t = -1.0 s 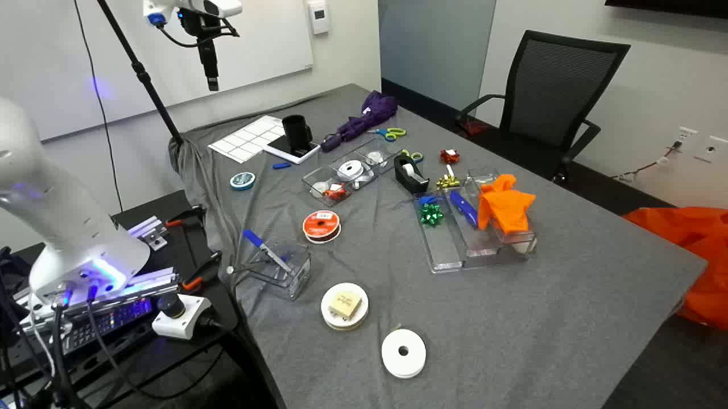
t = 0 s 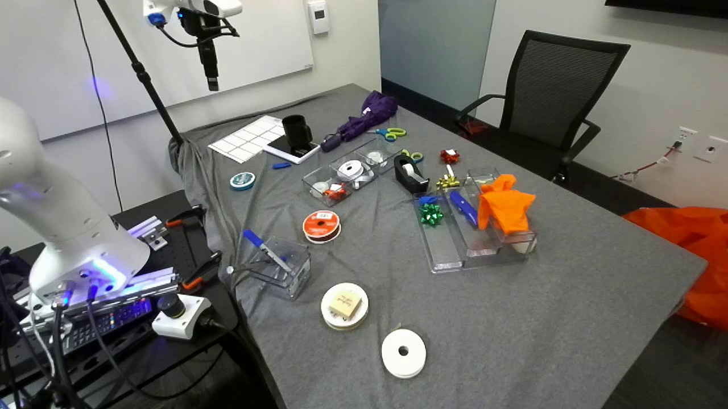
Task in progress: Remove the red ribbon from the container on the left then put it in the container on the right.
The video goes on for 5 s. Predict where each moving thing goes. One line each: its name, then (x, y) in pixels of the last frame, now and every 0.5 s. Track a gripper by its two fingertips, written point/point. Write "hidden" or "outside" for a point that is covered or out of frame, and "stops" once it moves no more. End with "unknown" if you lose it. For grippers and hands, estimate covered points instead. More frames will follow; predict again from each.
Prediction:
gripper: (216, 89)/(211, 72) (236, 94)/(231, 78) (275, 122)/(270, 107) (296, 136)/(294, 121) (300, 138)/(299, 122) (316, 148)/(315, 132) (327, 173)/(326, 156) (331, 183)/(330, 168) (333, 191)/(332, 179) (335, 197)/(335, 186) (339, 199)/(339, 195)

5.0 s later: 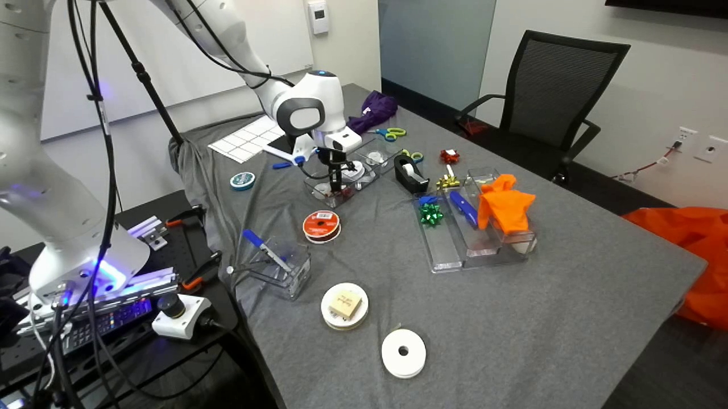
red ribbon bow: (340, 191) (341, 181) (346, 158) (377, 146) (379, 145) (411, 168) (436, 191) (445, 216) (445, 225) stops
gripper: (339, 199)/(339, 195) (339, 189)/(339, 189) (342, 165)/(342, 164) (372, 153)/(372, 152) (374, 153)/(374, 152) (403, 174)/(403, 173) (431, 201)/(431, 200) (441, 221)/(441, 220) (441, 244)/(442, 237) (439, 240)/(441, 221) (435, 205)/(435, 179)

